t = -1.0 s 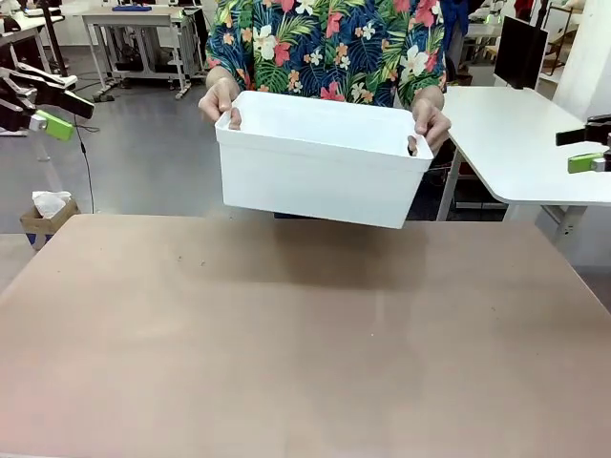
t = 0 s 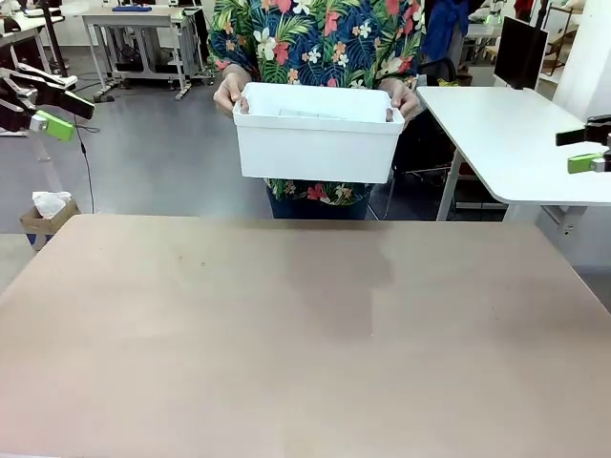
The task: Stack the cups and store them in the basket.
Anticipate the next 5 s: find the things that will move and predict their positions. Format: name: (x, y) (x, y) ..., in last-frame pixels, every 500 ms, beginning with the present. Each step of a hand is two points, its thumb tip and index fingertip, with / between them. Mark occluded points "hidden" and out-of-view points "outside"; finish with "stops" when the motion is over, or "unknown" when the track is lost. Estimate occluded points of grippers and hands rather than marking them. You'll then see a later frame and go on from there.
white plastic basket: (319, 133) (344, 130) (379, 123) (420, 111) (452, 92) (470, 78) (477, 76) (491, 82) (511, 93) (526, 106) (531, 112)
stack of pale cups: (316, 126) (336, 124) (371, 118) (418, 105) (443, 96) hidden hidden hidden hidden hidden hidden
hand on the left: (237, 99)/(244, 109) (270, 105)/(275, 119) (332, 104)/(334, 120) (406, 95)/(406, 111) (462, 80)/(460, 93) (487, 66)/(485, 77) (500, 62)/(497, 73) (519, 67)/(517, 78) (543, 80)/(540, 90) (561, 95)/(557, 105) (567, 104)/(562, 114)
hand on the right: (395, 105)/(389, 117) (407, 93)/(400, 108) (427, 80)/(418, 96) (452, 69)/(441, 84) (468, 55)/(458, 66) (471, 43)/(462, 52) (466, 42)/(457, 52) (477, 47)/(468, 59) (498, 59)/(489, 69) (509, 73)/(499, 79) outside

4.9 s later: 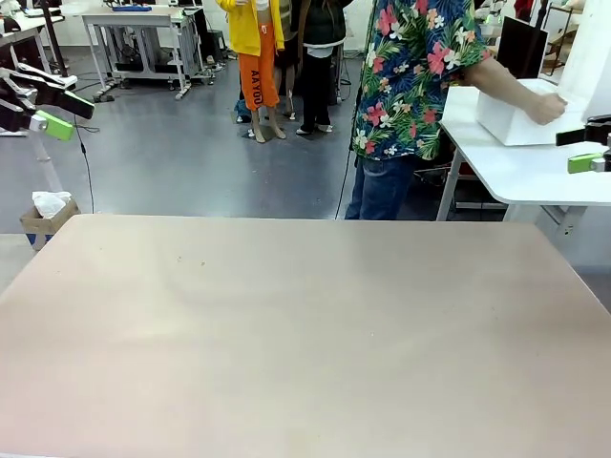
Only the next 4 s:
hand on the left: (566, 103)/(561, 113) (569, 108)/(564, 117) (523, 124)/(518, 135) (466, 142)/(461, 156) (409, 160)/(404, 176) (395, 166)/(389, 178) (391, 168)/(385, 176) (396, 170)/(390, 177) (399, 171)/(393, 178)

